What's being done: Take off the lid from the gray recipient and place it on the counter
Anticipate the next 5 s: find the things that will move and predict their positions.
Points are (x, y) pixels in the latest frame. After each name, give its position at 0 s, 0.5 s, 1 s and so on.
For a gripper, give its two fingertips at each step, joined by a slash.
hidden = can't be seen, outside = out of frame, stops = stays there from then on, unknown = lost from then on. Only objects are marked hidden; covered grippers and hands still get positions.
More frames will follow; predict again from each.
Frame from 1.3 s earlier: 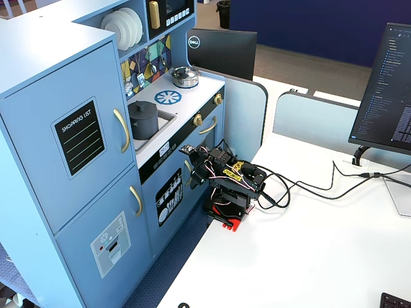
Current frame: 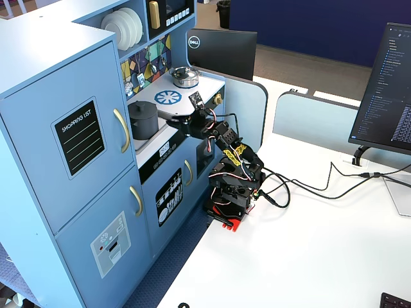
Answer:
gray pot lid: (141, 110) (141, 110) (141, 110) (141, 109) (141, 109) (141, 108) (155, 105) (168, 102) (179, 100) (179, 105) (179, 106)
black robot gripper: (166, 123)/(171, 117) (153, 119)/(161, 112) (141, 115)/(151, 107) (139, 113)/(146, 106) (136, 110)/(141, 106) (134, 108)/(136, 105) (148, 104)/(151, 102) (163, 100)/(165, 98) (174, 98)/(177, 96) (175, 104)/(177, 102) (173, 105)/(178, 102)

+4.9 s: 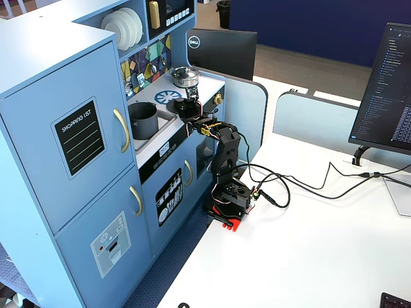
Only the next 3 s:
black robot gripper: (175, 105)/(178, 103) (165, 106)/(179, 101) (164, 94)/(181, 89) (184, 145)/(186, 142) (186, 186)/(187, 184) (192, 190)/(192, 188) (191, 189)/(192, 187)

